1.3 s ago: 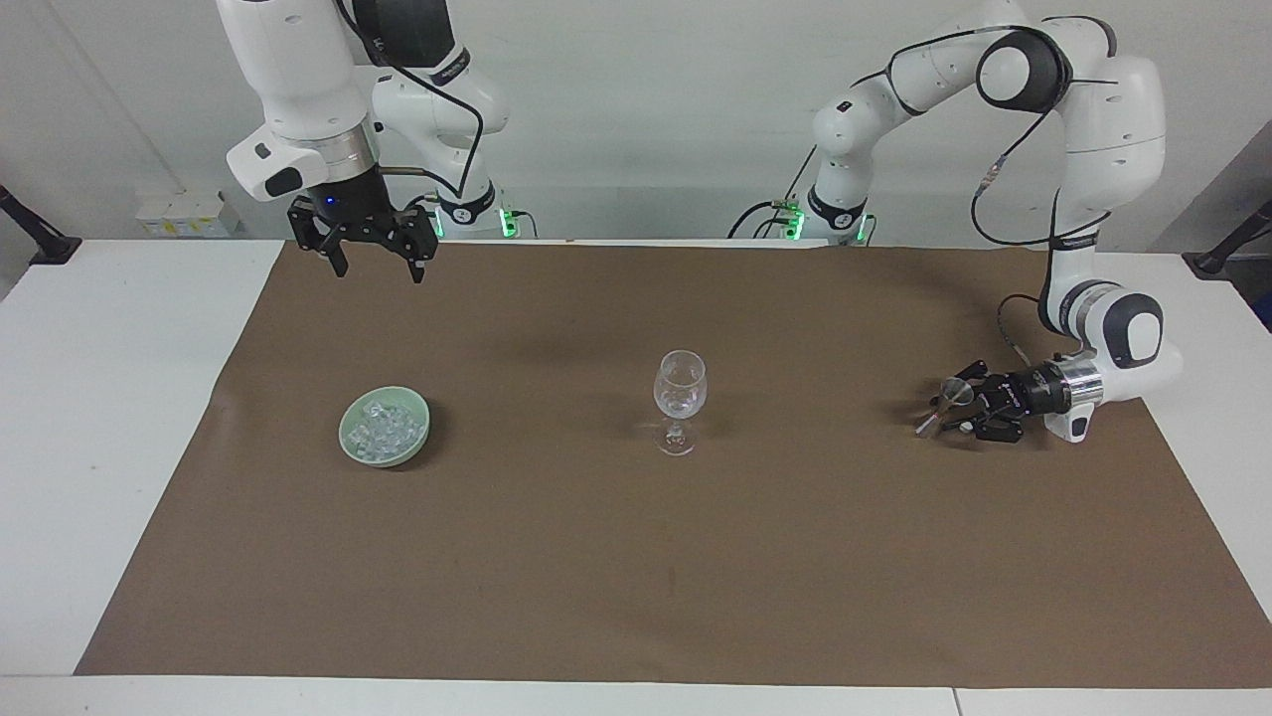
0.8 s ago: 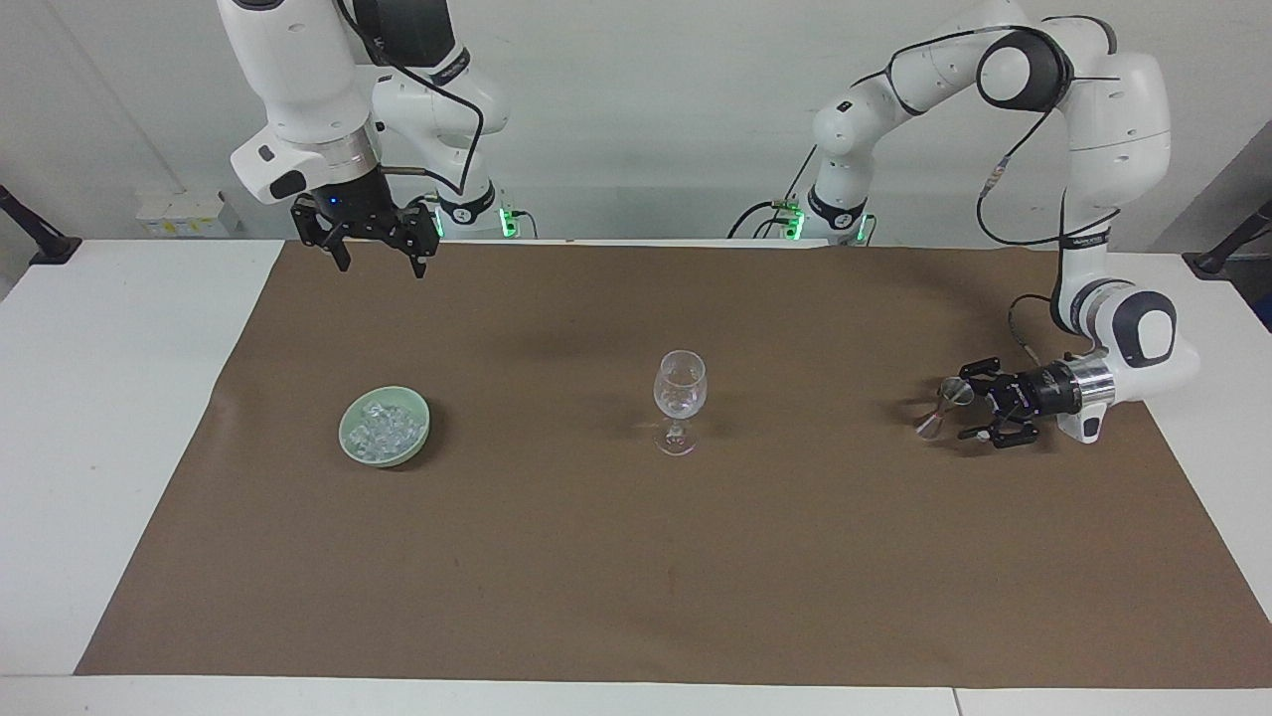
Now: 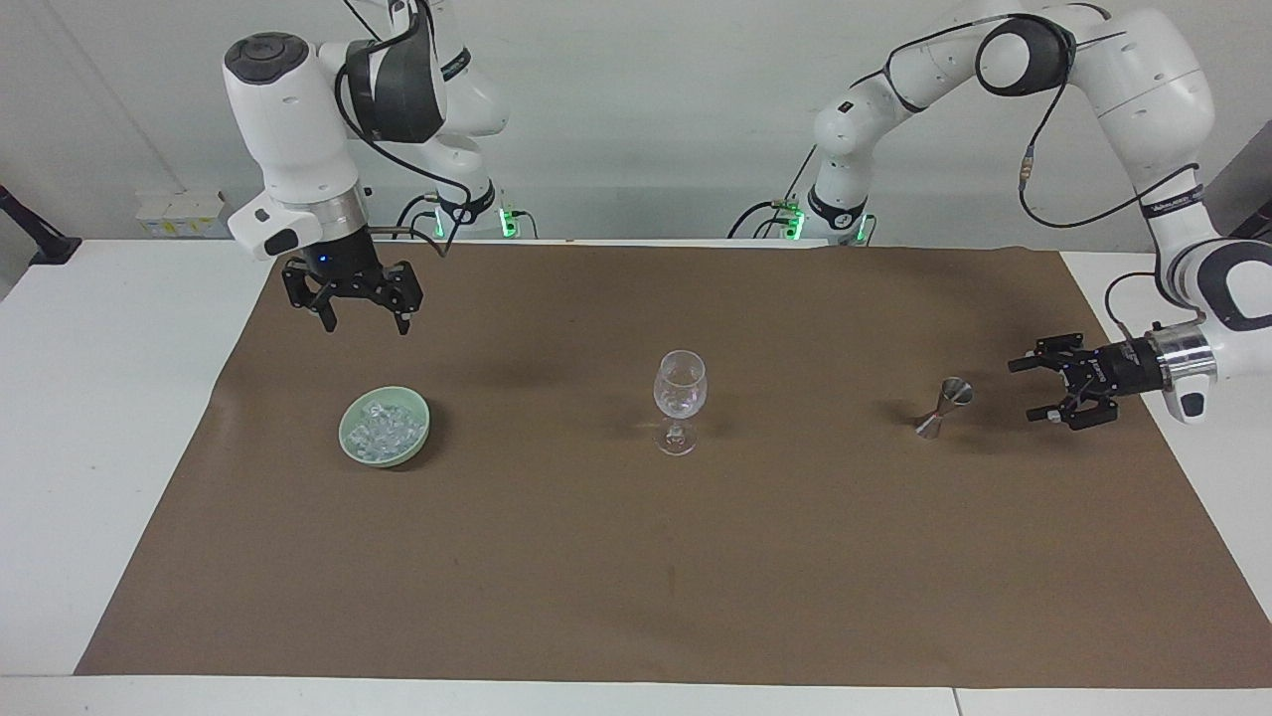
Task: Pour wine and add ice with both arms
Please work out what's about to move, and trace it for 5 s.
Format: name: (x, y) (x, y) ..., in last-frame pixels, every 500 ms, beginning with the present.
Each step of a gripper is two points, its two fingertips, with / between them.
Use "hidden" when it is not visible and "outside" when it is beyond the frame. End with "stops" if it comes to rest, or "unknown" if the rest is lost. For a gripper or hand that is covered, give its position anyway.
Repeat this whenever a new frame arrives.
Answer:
clear ice cube: (382, 440) (382, 440) (382, 440) (382, 440) (382, 440) (382, 443) (381, 439) (374, 419) (400, 397) (499, 371) (605, 343)
robot's left gripper: (1028, 416)/(1010, 371) (1044, 381)/(1038, 340) (1042, 334)/(1050, 297) (1021, 273)/(1047, 244) (1015, 242)/(1074, 235) (1003, 239)/(1071, 241) (991, 249)/(1060, 252) (987, 252)/(1055, 255) (986, 256)/(1054, 259) (976, 269)/(1043, 272) (962, 268)/(1030, 275)
robot's right gripper: (335, 326)/(402, 328) (333, 364)/(396, 366) (332, 413)/(393, 414) (351, 438)/(399, 438) (361, 446)/(401, 446) (377, 449)/(391, 449) (374, 447)/(388, 446) (364, 416)/(379, 416) (388, 391)/(404, 390) (488, 362)/(504, 363) (605, 325)/(620, 326)

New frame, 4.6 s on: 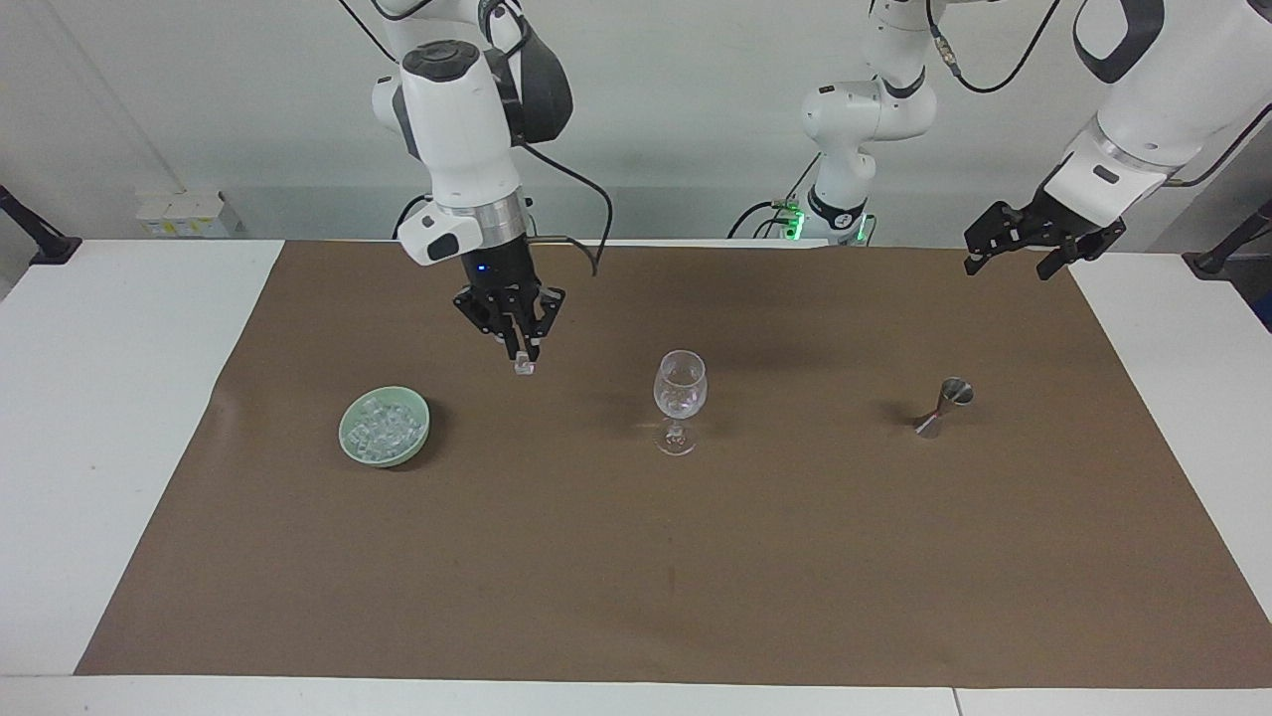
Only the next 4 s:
clear ice cube: (523, 366) (625, 338) (678, 351) (682, 367) (681, 387) (680, 401) stops
robot's right gripper: (515, 356)/(531, 357) (617, 327)/(631, 329) (673, 339)/(686, 342) (677, 358)/(689, 361) (680, 363)/(692, 367) (668, 358)/(700, 367) (584, 340)/(639, 351) (398, 307)/(464, 314) (351, 277)/(424, 285)

